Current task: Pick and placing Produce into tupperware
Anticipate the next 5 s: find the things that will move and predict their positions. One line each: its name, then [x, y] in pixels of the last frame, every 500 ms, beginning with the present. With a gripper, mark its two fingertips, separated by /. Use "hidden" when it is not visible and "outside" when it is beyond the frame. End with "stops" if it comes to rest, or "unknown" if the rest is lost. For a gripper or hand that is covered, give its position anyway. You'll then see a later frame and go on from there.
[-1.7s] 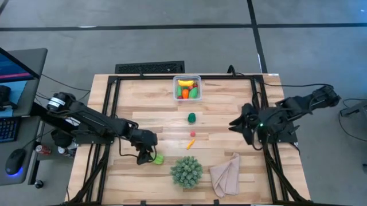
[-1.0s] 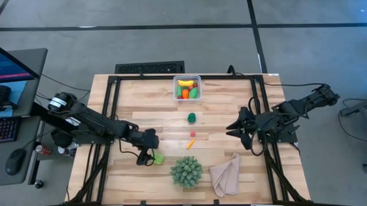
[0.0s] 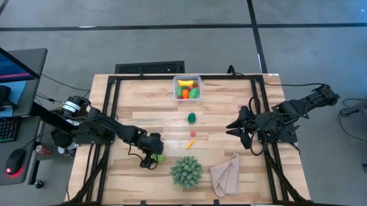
light green toy cabbage: [158, 157] [158, 157] [158, 156] [160, 154] [161, 150] [161, 148] [164, 144] [173, 128] [184, 99] [184, 93] [183, 88]
robot's left gripper: [160, 152]/[156, 162] [160, 151]/[157, 161] [160, 151]/[158, 160] [162, 149]/[160, 158] [164, 144]/[162, 152] [163, 144]/[161, 152] [166, 140]/[165, 148] [174, 124]/[174, 132] [184, 96]/[185, 105] [181, 79]/[184, 87] [184, 75]/[187, 82]
robot's right gripper: [226, 132]/[226, 128] [226, 132]/[226, 128] [226, 132]/[226, 128] [226, 132]/[226, 128] [226, 132]/[227, 129] [226, 133]/[227, 129] [227, 133]/[227, 129] [228, 133]/[228, 129] [228, 131]/[229, 127] [227, 121]/[229, 118] [226, 111]/[228, 108]

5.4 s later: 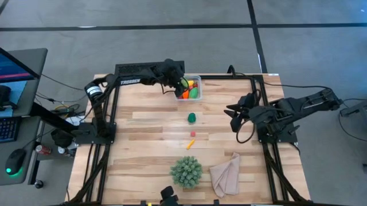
light green toy cabbage: [183, 84] [183, 84] [181, 88] [180, 91] stops
robot's left gripper: [183, 81]/[186, 87] [182, 83]/[186, 88] [182, 83]/[186, 88] [185, 85]/[188, 90] [182, 85]/[182, 93] [169, 95]/[169, 105] [154, 103]/[155, 113] [142, 98]/[145, 108] stops
robot's right gripper: [224, 110]/[226, 107] [218, 113]/[220, 109] [217, 112]/[219, 109] [217, 111]/[219, 108] [210, 111]/[212, 109] [198, 116]/[201, 111] [193, 119]/[196, 113] [191, 117]/[194, 112] stops

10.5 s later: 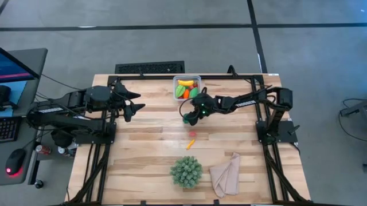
dark green toy pepper: [187, 118] [182, 117] [184, 100] [194, 84] [197, 79] [192, 85] stops
robot's left gripper: [141, 95]/[145, 104] [141, 96]/[145, 105] [141, 96]/[145, 105] [141, 96]/[145, 105] [144, 96]/[149, 105] [148, 99]/[153, 107] [148, 100]/[153, 108] [148, 99]/[152, 108] [151, 101]/[156, 110] [165, 105]/[167, 116] [172, 111]/[171, 122]
robot's right gripper: [185, 119]/[188, 116] [179, 118]/[181, 116] [183, 101]/[184, 100] [193, 83]/[196, 82] [196, 78]/[199, 77] [191, 85]/[194, 83] [190, 81]/[194, 79] [190, 80]/[195, 77] [196, 83]/[200, 76] [200, 105]/[201, 97] [205, 119]/[206, 110]

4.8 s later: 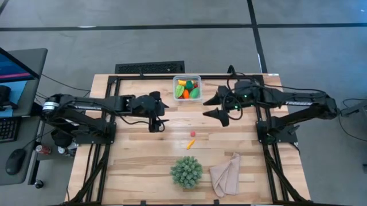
small red toy fruit: [193, 134] [193, 134] [193, 134] [193, 134] [193, 134] [193, 134] [193, 134] [193, 134] [193, 133] [193, 130] [197, 125]
robot's left gripper: [169, 108]/[169, 119] [179, 118]/[176, 129] [190, 121]/[186, 131] [193, 124]/[189, 134] [197, 125]/[193, 135] [196, 128]/[193, 138] [197, 128]/[194, 137] [196, 130]/[194, 136] [195, 131]/[194, 135] [195, 129]/[194, 132] [199, 125]/[199, 128]
robot's right gripper: [203, 113]/[203, 104] [210, 129]/[212, 121] [221, 133]/[225, 124] [229, 138]/[234, 130] [230, 141]/[236, 134] [229, 142]/[235, 135] [229, 142]/[235, 136] [228, 141]/[234, 135] [228, 139]/[233, 132] [227, 137]/[233, 131] [227, 135]/[233, 128]

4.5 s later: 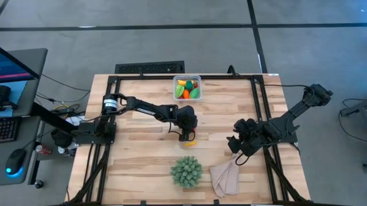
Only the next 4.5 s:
small red toy fruit: [193, 130] [197, 125] [197, 103] [188, 92] [182, 86] [179, 82] [178, 81] [178, 83] hidden [177, 84]
robot's left gripper: [195, 129]/[194, 132] [199, 125]/[199, 128] [199, 103]/[199, 105] [190, 88]/[191, 90] [179, 88]/[181, 90] [178, 77]/[179, 79] [177, 77]/[179, 78] [177, 79]/[180, 82] [180, 82]/[182, 85] [176, 95]/[176, 99]
robot's right gripper: [227, 137]/[233, 131] [227, 135]/[233, 128] [226, 131]/[232, 125] [226, 131]/[232, 124] [226, 130]/[232, 124] [226, 130]/[232, 123] [226, 129]/[232, 123] [225, 124]/[232, 118] [225, 124]/[232, 119] [218, 134]/[221, 125]

